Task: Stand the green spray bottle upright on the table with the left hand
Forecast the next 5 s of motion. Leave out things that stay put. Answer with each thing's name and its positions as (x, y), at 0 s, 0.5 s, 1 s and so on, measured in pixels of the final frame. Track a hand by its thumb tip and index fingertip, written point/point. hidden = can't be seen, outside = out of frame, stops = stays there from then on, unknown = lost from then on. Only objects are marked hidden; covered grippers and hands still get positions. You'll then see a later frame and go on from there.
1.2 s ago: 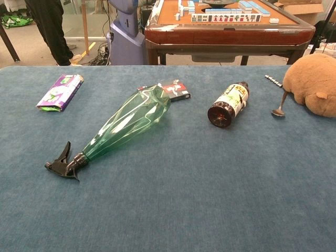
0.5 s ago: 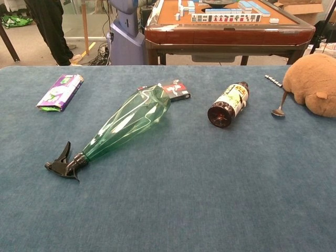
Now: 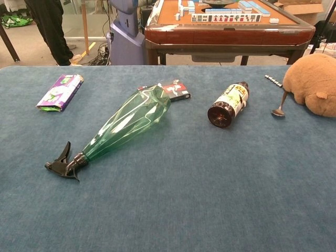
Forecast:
green spray bottle: (119, 127) (119, 127) (119, 127) (119, 127) (119, 127) (112, 129) (90, 132) (70, 132) stops
white five-fingered robot hand: outside (10, 117)/(56, 58) (81, 117)/(130, 66) (127, 122)/(174, 80) (151, 129)/(189, 101) (145, 130)/(176, 107) (117, 120)/(139, 102) (89, 105)/(109, 87) (71, 98)/(104, 76) (31, 118)/(77, 100) (36, 143)/(82, 129)

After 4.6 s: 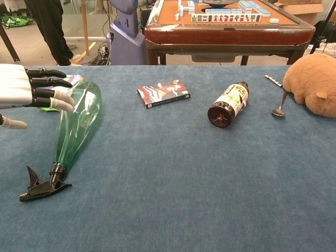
green spray bottle: (71, 132) (71, 132) (71, 132) (72, 133) (78, 131) (88, 110) (95, 81) (95, 76) (90, 78) (85, 79) (86, 79)
white five-fingered robot hand: (26, 125)/(72, 110) (38, 147)/(85, 134) (51, 153)/(97, 142) (57, 151)/(85, 143) (66, 147)/(89, 135) (79, 120)/(100, 101) (89, 73)/(101, 56) (89, 62)/(97, 47) (86, 64)/(92, 45) (81, 71)/(86, 42) (67, 79)/(73, 44)

